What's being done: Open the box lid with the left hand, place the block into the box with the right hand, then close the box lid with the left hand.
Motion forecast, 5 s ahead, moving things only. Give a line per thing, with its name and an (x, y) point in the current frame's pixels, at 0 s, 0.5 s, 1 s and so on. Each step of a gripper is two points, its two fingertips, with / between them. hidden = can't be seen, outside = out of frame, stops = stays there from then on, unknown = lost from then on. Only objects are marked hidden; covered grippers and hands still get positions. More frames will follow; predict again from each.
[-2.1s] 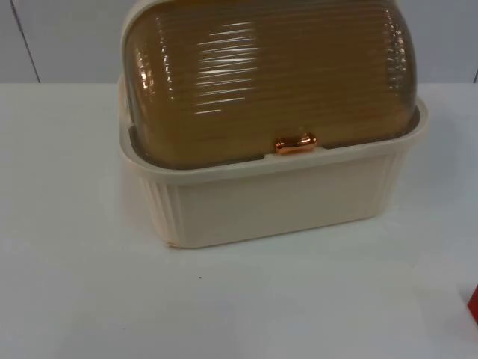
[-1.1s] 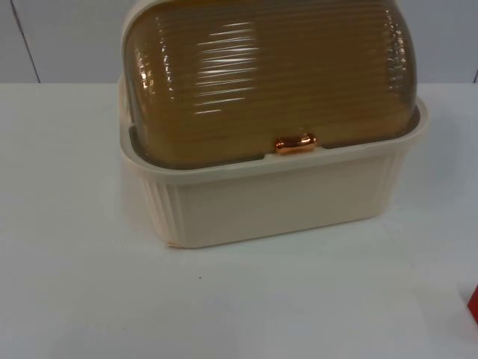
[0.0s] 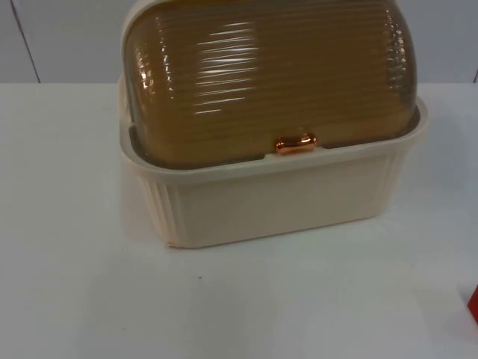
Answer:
robot's left gripper: outside outside/(4, 142) (155, 62)/(195, 146) (306, 32)/(315, 131) (316, 80)/(332, 169) (309, 106)/(323, 198) (312, 94)/(326, 184) (316, 118)/(321, 165) (334, 161)/(334, 162) (312, 165)/(312, 165) (306, 160)/(306, 160)

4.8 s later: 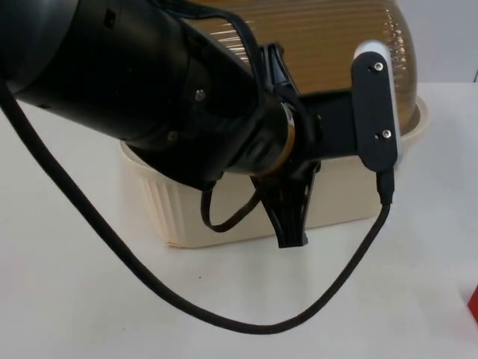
amber ribbed box lid: (270, 79) (270, 67) (269, 54) (267, 33) (265, 21) (264, 20) (263, 21) stops
robot's left gripper: (307, 160)/(307, 161) (303, 157)/(303, 157) (289, 145)/(289, 145) (279, 95)/(279, 95) (245, 61)/(245, 61) (242, 74)/(242, 74) outside outside outside outside outside

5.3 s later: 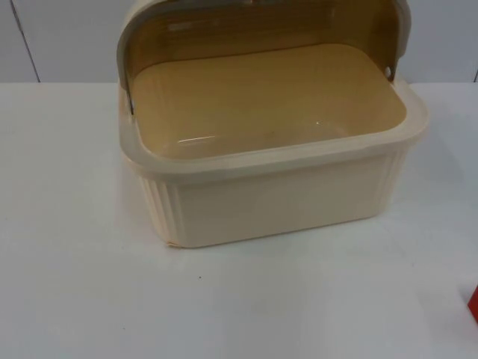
robot's right gripper: outside outside outside outside outside outside outside (473, 279)/outside outside outside outside

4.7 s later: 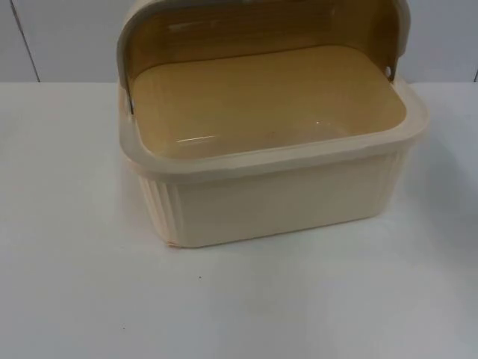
red block: hidden hidden hidden (321, 29) (298, 88) (296, 111) (299, 146) (300, 153) stops
robot's right gripper: outside outside outside (304, 21)/(345, 10) (281, 77)/(317, 68) (276, 98)/(312, 91) (260, 92)/(324, 80) (284, 81)/(352, 66) outside outside outside

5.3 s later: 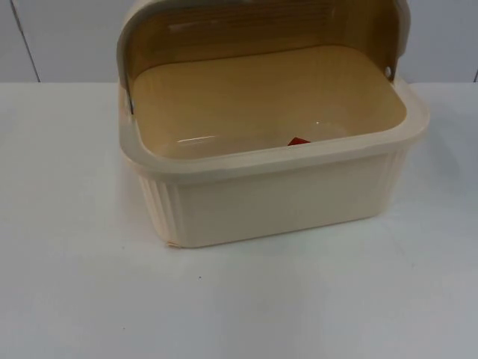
amber ribbed box lid: (263, 25) (263, 25) (263, 25) (263, 25) (263, 25) (263, 25) (263, 25) (263, 25) (267, 33) (270, 64) (270, 79)
robot's left gripper: outside outside outside outside outside outside outside outside (288, 36)/(288, 36) (279, 110)/(279, 110) (340, 56)/(340, 56)

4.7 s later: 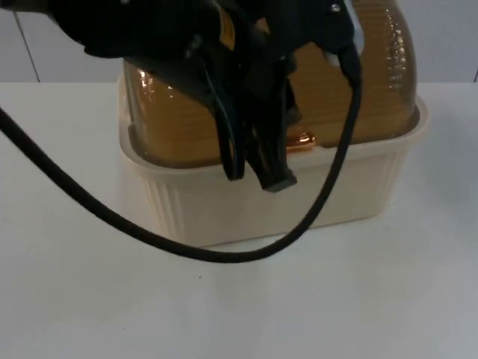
robot's left gripper: (290, 125)/(290, 125) outside outside outside outside outside outside outside outside outside outside

